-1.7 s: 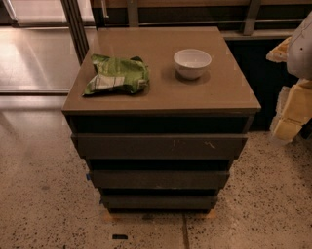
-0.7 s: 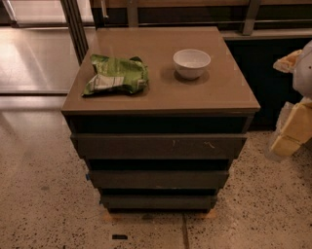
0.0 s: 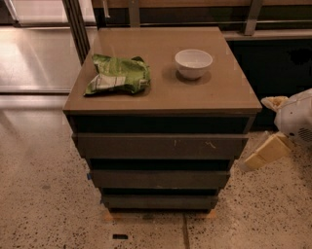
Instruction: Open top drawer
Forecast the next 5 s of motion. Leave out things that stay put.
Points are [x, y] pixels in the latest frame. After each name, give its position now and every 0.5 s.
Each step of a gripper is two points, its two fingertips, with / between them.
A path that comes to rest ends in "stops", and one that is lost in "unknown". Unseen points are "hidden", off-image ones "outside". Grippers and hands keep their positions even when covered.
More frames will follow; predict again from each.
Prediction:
white robot gripper with yellow fingers: [242, 168]/[262, 101] [238, 147]/[253, 108] [239, 133]/[247, 116] [239, 131]/[241, 127] [230, 141]/[232, 136] [220, 140]/[222, 136] [215, 130]/[217, 126] [213, 125]/[215, 121] [213, 126]/[215, 123] [210, 126]/[212, 122] [206, 125]/[209, 122]

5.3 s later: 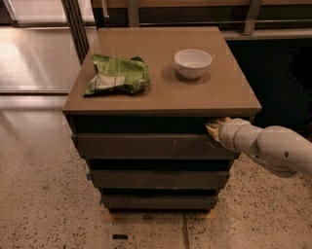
white robot gripper with yellow fingers: [205, 124]/[207, 122] [205, 126]/[208, 123] [208, 128]/[210, 125] [211, 131]/[213, 128] [214, 134]/[216, 131] [210, 135]/[212, 132] [208, 133]/[210, 130] [205, 129]/[207, 127] [203, 130]/[205, 128] [201, 132]/[204, 129] [201, 133]/[203, 130]

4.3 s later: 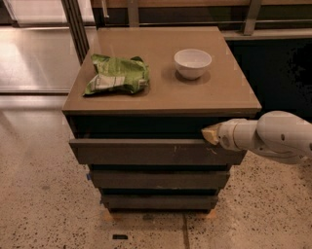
dark gray drawer: [160, 146] [160, 147] [160, 147] [160, 148] [160, 148] [160, 149] [160, 150] [160, 150] [160, 151] [160, 154] [160, 158]
white robot gripper with yellow fingers: [201, 131]/[204, 129] [201, 132]/[203, 130] [200, 134]/[202, 131] [200, 134]/[202, 132] [200, 135]/[202, 132] [200, 136]/[202, 133] [199, 137]/[201, 134] [199, 138]/[201, 136] [198, 140]/[200, 138] [199, 143]/[201, 141] [199, 146]/[201, 144]

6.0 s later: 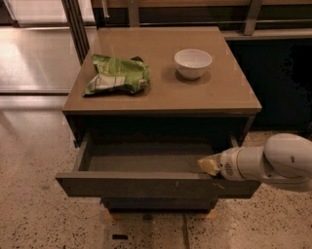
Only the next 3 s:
white robot gripper with yellow fingers: [197, 162]/[199, 160] [197, 167]/[199, 164] [200, 167]/[203, 164] [206, 161]/[209, 158] [207, 159]/[210, 156] [201, 164]/[215, 153] [190, 181]/[237, 144]

